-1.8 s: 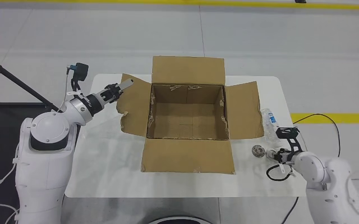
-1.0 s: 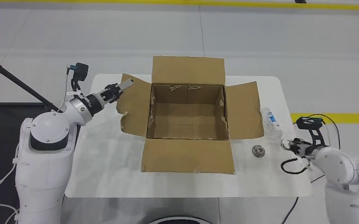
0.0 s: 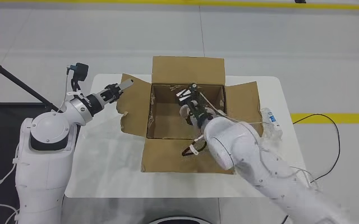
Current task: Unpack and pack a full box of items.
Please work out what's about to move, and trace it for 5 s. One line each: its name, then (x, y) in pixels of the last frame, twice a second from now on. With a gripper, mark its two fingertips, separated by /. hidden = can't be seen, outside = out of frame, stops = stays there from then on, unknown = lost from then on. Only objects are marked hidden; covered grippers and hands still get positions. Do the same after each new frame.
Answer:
metal ring: (186, 111) (178, 114) hidden hidden (188, 116) stops
round metal flange: hidden (258, 151) hidden hidden (258, 151) (258, 151) (258, 151) (258, 151) (259, 148) (252, 137) (233, 115)
robot's right gripper: (189, 107)/(189, 107) (183, 111)/(184, 111) (184, 115)/(192, 109) (184, 117)/(197, 107) (227, 121)/(251, 109) (267, 137)/(293, 133) (255, 150)/(274, 144) (253, 152)/(266, 148) (253, 152)/(260, 149) (267, 136)/(271, 135) (271, 99)/(275, 97)

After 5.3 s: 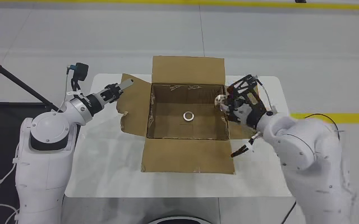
round metal flange: (222, 101) (183, 124) (180, 129) (182, 128) stops
clear plastic bottle: hidden (271, 125) (271, 125) (271, 125) hidden (271, 125) (271, 125) (271, 124) (275, 118) (283, 88) (210, 102)
robot's right gripper: (221, 103)/(225, 101) (182, 123)/(185, 121) (177, 129)/(182, 124) (175, 127)/(186, 116) (203, 115)/(223, 101) (279, 97)/(304, 100) (273, 120)/(292, 119) (267, 128)/(279, 126) (273, 122)/(280, 120) (289, 83)/(298, 81) (205, 108)/(214, 102)

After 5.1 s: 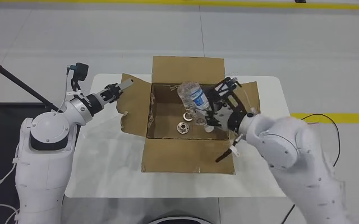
clear plastic bottle: (196, 105) (189, 106) (194, 116) (195, 120) stops
robot's left gripper: (118, 90)/(132, 80) (118, 90)/(132, 80) (118, 90)/(132, 80) (115, 93)/(129, 84) (124, 103)/(135, 95) (138, 100)/(150, 96) (160, 103)/(177, 102) (163, 107)/(185, 108) (164, 105)/(185, 106) (153, 95)/(170, 93) (142, 121)/(151, 125)
robot's right gripper: (196, 110)/(205, 104) (189, 110)/(197, 105) (193, 120)/(203, 112) (186, 118)/(213, 99) (217, 116)/(251, 93) (237, 100)/(264, 91) (259, 100)/(270, 102) (243, 115)/(247, 107) (222, 136)/(223, 116) (202, 143)/(210, 121) (204, 137)/(213, 115)

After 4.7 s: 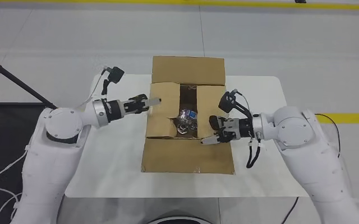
cardboard box: (188, 114) (189, 112) (189, 109) (189, 106) (189, 105) (190, 105) (190, 105) (190, 111) (190, 116) stops
robot's left gripper: (146, 101)/(160, 100) (139, 135)/(145, 139) (145, 153)/(148, 161) (149, 148)/(151, 157) (151, 141)/(153, 152) (149, 134)/(152, 143) (148, 124)/(152, 126) (151, 121)/(157, 120) (152, 120)/(159, 118) (153, 121)/(161, 118) (153, 119)/(162, 116)
robot's right gripper: (202, 143)/(210, 121) (204, 137)/(213, 115) (213, 90)/(222, 88) (216, 86)/(223, 85) (216, 59)/(226, 67) (216, 53)/(228, 66) (217, 52)/(220, 69) (230, 49)/(223, 66) (228, 70)/(225, 83) (228, 87)/(224, 98) (222, 98)/(221, 108)

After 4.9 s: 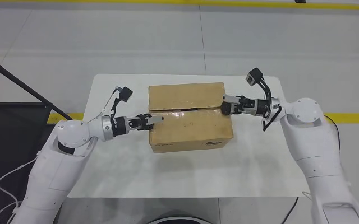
clear tape strip: hidden hidden hidden hidden hidden hidden (125, 118) (123, 112) (117, 101) (127, 91) (139, 84)
robot's left gripper: (153, 120)/(162, 118) (142, 114)/(149, 108) (122, 112)/(125, 98) (119, 112)/(121, 97) (126, 138)/(118, 119) (127, 129)/(115, 110) (119, 118)/(109, 101) (104, 110)/(95, 95) (103, 97)/(94, 85) (120, 83)/(121, 73) (146, 80)/(154, 74)
robot's right gripper: (224, 97)/(221, 107) (221, 91)/(219, 104) (219, 91)/(218, 106) (219, 91)/(218, 106) (219, 91)/(218, 106) (219, 91)/(218, 106) (219, 91)/(218, 106) (219, 91)/(218, 106) (220, 89)/(219, 104) (222, 89)/(220, 104) (227, 90)/(224, 104)

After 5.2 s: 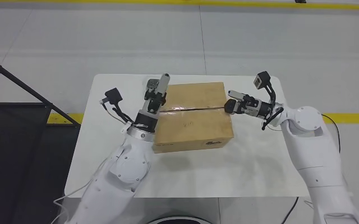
clear tape strip: (150, 85) (167, 87) (180, 90) (185, 97) (187, 103) (189, 107) stops
robot's left gripper: (156, 82)/(167, 76) (174, 83)/(188, 79) (186, 84)/(202, 80) (196, 88)/(213, 81) (205, 91)/(223, 85) (212, 95)/(232, 90) (217, 97)/(239, 91) (200, 78)/(218, 71) (129, 98)/(134, 87) (141, 118)/(144, 109) (145, 120)/(147, 111)
robot's right gripper: (229, 91)/(225, 105) (238, 93)/(232, 107) (247, 95)/(240, 109) (253, 99)/(245, 113) (258, 102)/(248, 115) (261, 104)/(251, 117) (265, 106)/(254, 119) (264, 96)/(250, 106) (231, 88)/(221, 102) (217, 86)/(211, 104) (192, 87)/(192, 105)

